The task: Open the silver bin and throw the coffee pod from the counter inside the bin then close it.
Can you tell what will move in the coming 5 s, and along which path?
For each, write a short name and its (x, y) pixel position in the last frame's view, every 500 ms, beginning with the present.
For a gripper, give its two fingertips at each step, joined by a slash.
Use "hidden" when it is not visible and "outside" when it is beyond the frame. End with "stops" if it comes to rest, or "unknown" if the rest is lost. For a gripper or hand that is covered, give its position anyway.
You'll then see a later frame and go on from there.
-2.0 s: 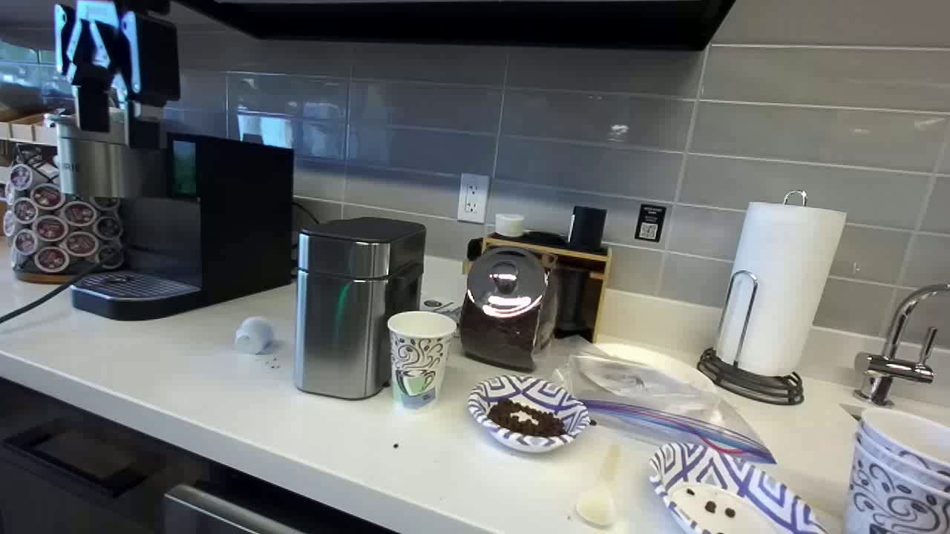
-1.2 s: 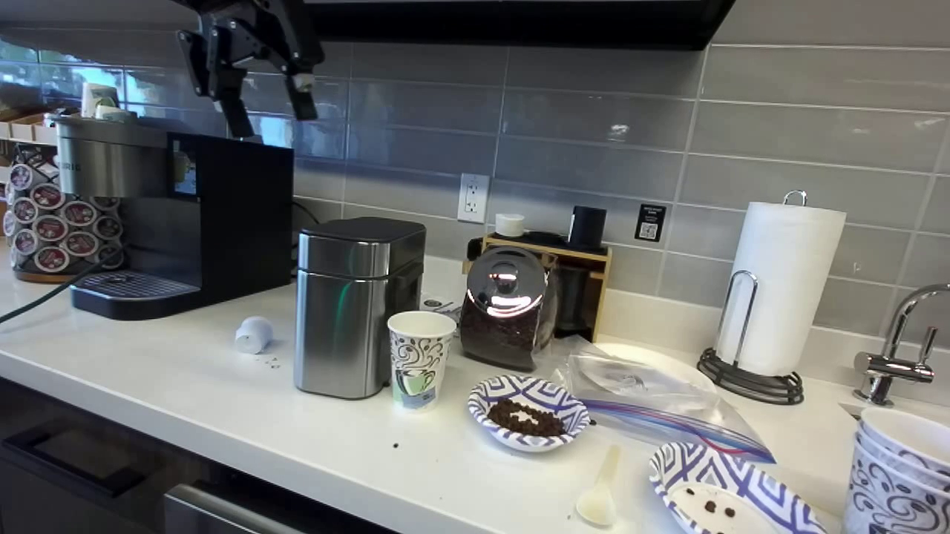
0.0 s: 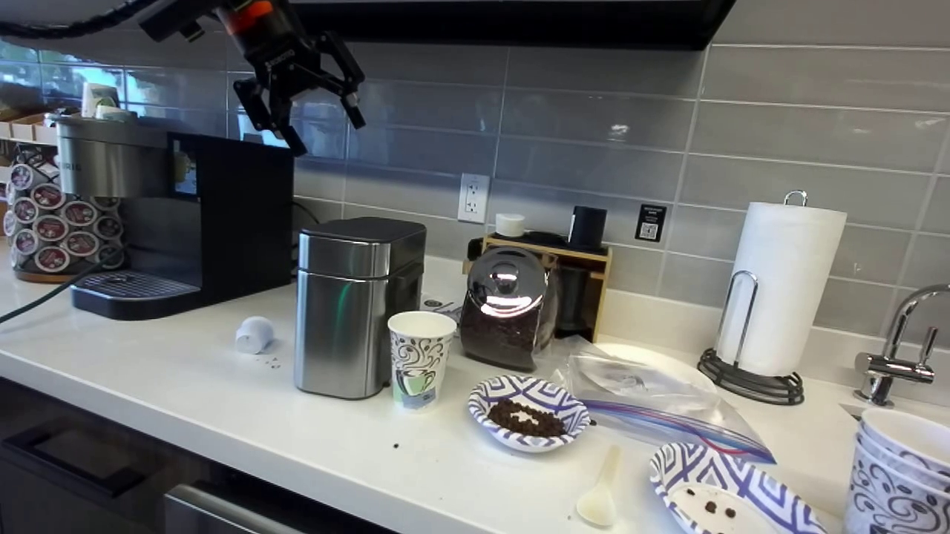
silver bin lid: (364, 230) (364, 230) (364, 230) (364, 230) (364, 230) (369, 224) (376, 216) (384, 208) (404, 199) (415, 198) (427, 203)
gripper: (359, 129)/(305, 154) (346, 134)/(293, 165) (354, 168)/(304, 196) (362, 190)/(314, 217) (371, 194)/(323, 222) (375, 195)/(328, 224) (382, 184)/(335, 214) (405, 154)/(362, 187) (433, 138)/(394, 174) (443, 131)/(404, 168) (436, 111)/(399, 151)

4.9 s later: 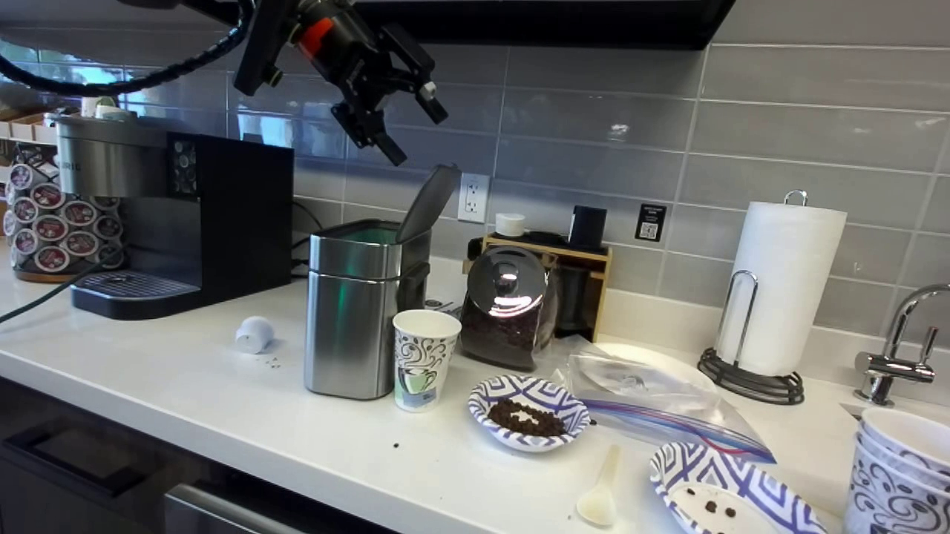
gripper: (442, 124)/(403, 162) (388, 102)/(355, 129) (265, 136)/(243, 134) (249, 180)/(204, 171) (252, 234)/(188, 232) (253, 255)/(185, 256) (256, 286)/(190, 284) (269, 302)/(211, 300) (260, 314)/(206, 314) (264, 321)/(212, 321) (271, 327)/(220, 326)

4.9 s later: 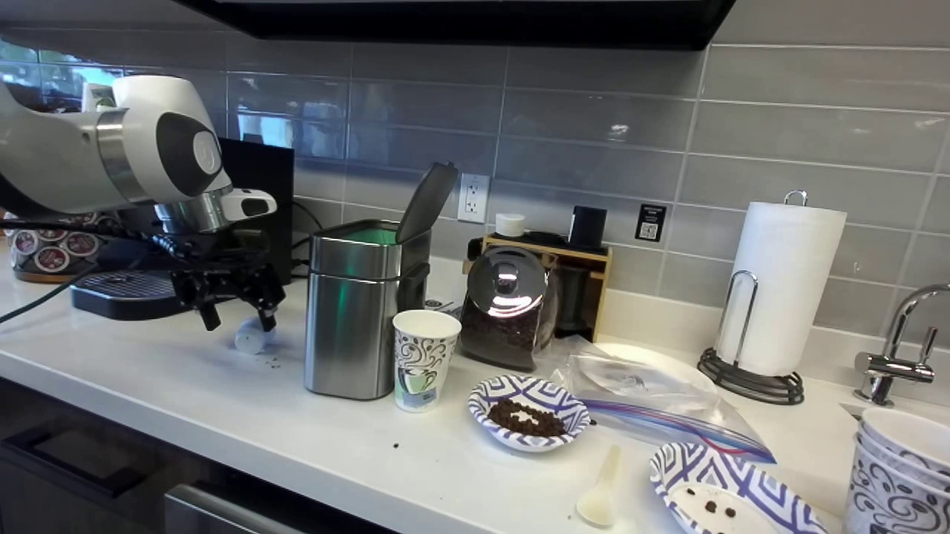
white coffee pod: (254, 335) (254, 335) (258, 322) (261, 307) (261, 271) (274, 223) (300, 199) (328, 214) (356, 230) hidden hidden
gripper: (269, 327)/(217, 326) (270, 333)/(231, 332) (267, 333)/(248, 332) (270, 311)/(258, 310) (268, 277)/(257, 276) (278, 225)/(266, 224) (318, 191)/(305, 191) (354, 199)/(339, 199) (371, 207)/(356, 207) (387, 204)/(341, 202) (374, 181)/(319, 174)

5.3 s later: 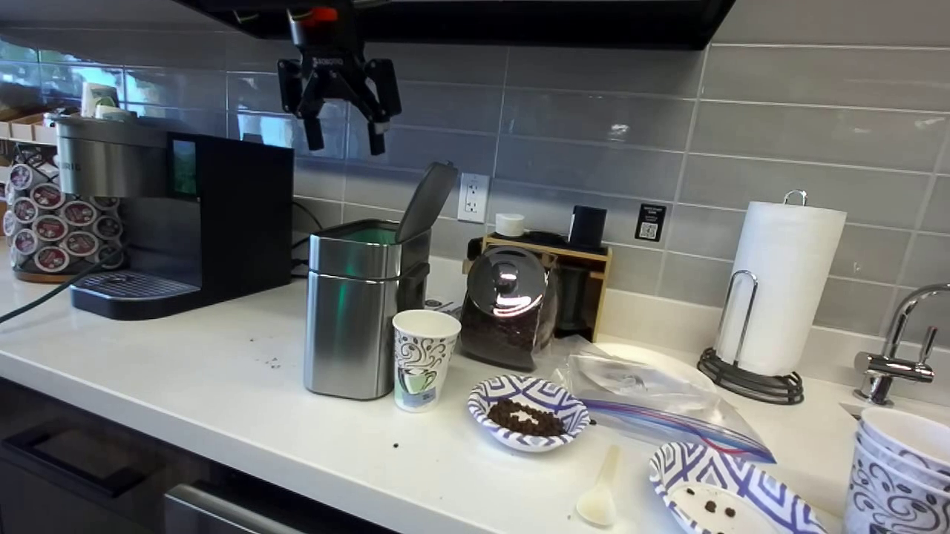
silver bin lid: (426, 202) (426, 202) (426, 202) (426, 202) (426, 202) (423, 201) (406, 209) (380, 226) (371, 231) stops
gripper: (377, 156)/(320, 151) (377, 153)/(319, 149) (417, 123)/(355, 121) (453, 133)/(382, 120) (458, 154)/(389, 134) (435, 169)/(372, 139) (402, 160)/(342, 122) (372, 154)/(313, 113) (379, 139)/(321, 113) (377, 127)/(318, 110) (382, 99)/(322, 92)

